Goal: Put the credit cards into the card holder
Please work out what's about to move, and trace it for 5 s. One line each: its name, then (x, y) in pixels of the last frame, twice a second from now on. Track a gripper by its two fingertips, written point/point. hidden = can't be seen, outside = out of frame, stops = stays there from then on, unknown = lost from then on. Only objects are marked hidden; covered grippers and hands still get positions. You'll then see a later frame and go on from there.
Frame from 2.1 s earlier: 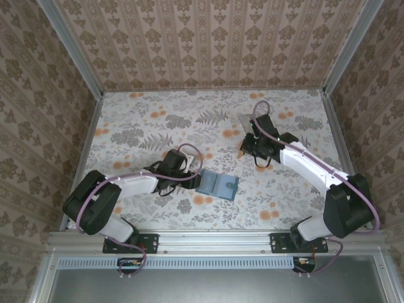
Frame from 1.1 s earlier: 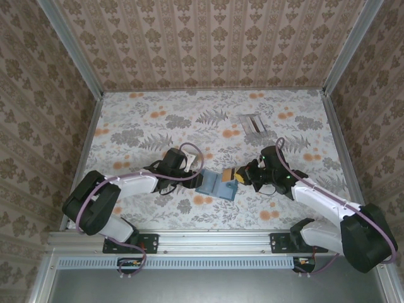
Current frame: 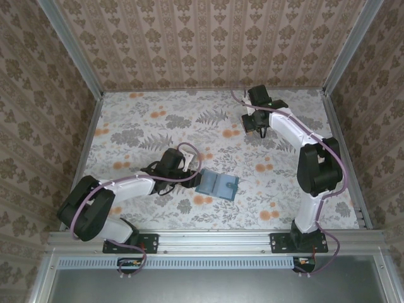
robot's right gripper: (249, 122)/(250, 122) (248, 119)/(248, 118) (246, 120)/(246, 120) (243, 125)/(246, 124) (238, 122)/(244, 121) (235, 125)/(242, 125) (234, 126)/(238, 126) (232, 126)/(237, 126) (231, 124)/(236, 124) (235, 121)/(242, 121) (239, 119)/(252, 117)

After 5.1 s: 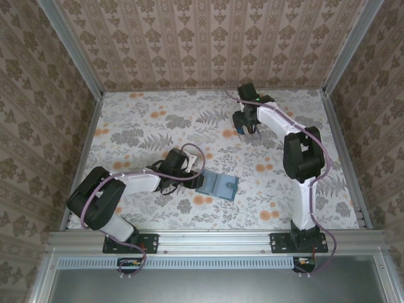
orange credit card: (249, 128) (250, 128) (250, 128) (254, 128) (258, 127) (252, 138) (241, 160) (230, 176) (226, 184) (223, 185) (223, 183)
clear card rack: (249, 129) (251, 128) (253, 128) (256, 127) stops
blue credit card: (239, 127) (241, 126) (242, 126) (247, 126) (251, 125) stops
robot's right gripper: (238, 121)/(251, 118) (245, 122)/(257, 118) (250, 120)/(260, 116) (255, 118)/(256, 117) (253, 119)/(253, 119) (257, 115)/(257, 115) (244, 164)/(244, 165) (237, 176)/(237, 176) (230, 182)/(230, 182) stops

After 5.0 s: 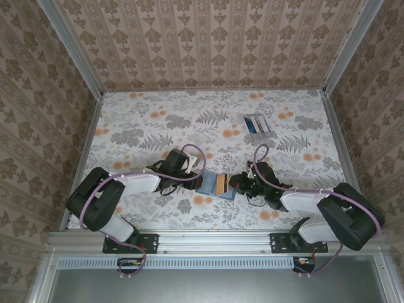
orange credit card: (223, 183) (219, 183) (216, 182) (215, 180) (211, 179) (206, 178) (205, 182) stops
robot's left gripper: (196, 176)/(203, 179) (197, 176)/(204, 178) (198, 176)/(204, 178) (200, 175)/(204, 176) (200, 175)/(204, 176) (198, 174)/(203, 174) (196, 179)/(201, 178) (198, 180)/(202, 180) (194, 180)/(201, 178) (187, 185)/(196, 184) (190, 185)/(200, 184)
robot's right gripper: (227, 181)/(227, 181) (223, 182)/(223, 182) (221, 180)/(221, 181) (220, 178)/(220, 179) (213, 178)/(213, 179) (212, 178)/(213, 179) (212, 182)/(214, 184) (208, 182)/(210, 184) (210, 179)/(216, 182) (218, 181)/(232, 182) (225, 189)/(235, 188)

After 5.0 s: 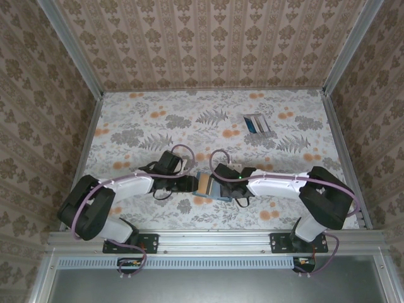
teal folding card holder: (213, 186) (210, 186) (206, 185) (203, 184) stops
robot's left gripper: (190, 185)/(199, 184) (195, 183)/(204, 182) (204, 176)/(212, 175) (205, 176)/(213, 176) (206, 178)/(209, 178) (207, 178)/(210, 178) (206, 178)/(209, 177) (196, 172)/(200, 171) (191, 180)/(196, 179) (194, 180)/(199, 179) (195, 180)/(200, 178)
robot's right gripper: (225, 189)/(235, 188) (224, 187)/(228, 187) (209, 185)/(214, 185) (214, 182)/(221, 183) (217, 179)/(225, 181) (209, 178)/(219, 180) (214, 179)/(223, 181) (200, 175)/(213, 175) (209, 177)/(219, 177) (205, 178)/(217, 177) (209, 176)/(216, 176)

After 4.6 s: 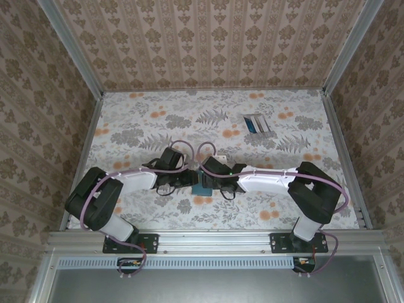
robot's right gripper: (205, 179)/(218, 178) (210, 175)/(216, 175) (207, 177)/(217, 177) (207, 178)/(214, 178) (208, 176)/(214, 176) (206, 178)/(214, 177) (208, 176)/(213, 176) (210, 176)/(210, 176) (206, 178)/(207, 178) stops

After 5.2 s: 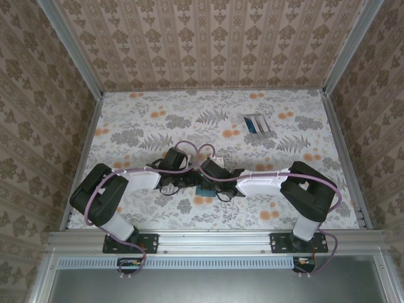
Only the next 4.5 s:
robot's left gripper: (200, 180)/(204, 179) (200, 180)/(204, 179) (195, 177)/(199, 175) (179, 169)/(183, 166) (161, 160)/(170, 156) (115, 153)/(139, 145) (128, 155)/(152, 157) (126, 150)/(148, 151) (125, 147)/(146, 147) (125, 140)/(146, 140)
robot's right gripper: (205, 179)/(205, 179) (204, 181)/(205, 181) (205, 183)/(205, 183) (204, 186)/(205, 185) (198, 186)/(205, 180) (220, 146)/(241, 137) (266, 149)/(292, 146) (275, 154)/(299, 154) (274, 143)/(297, 144) (272, 137)/(295, 137)

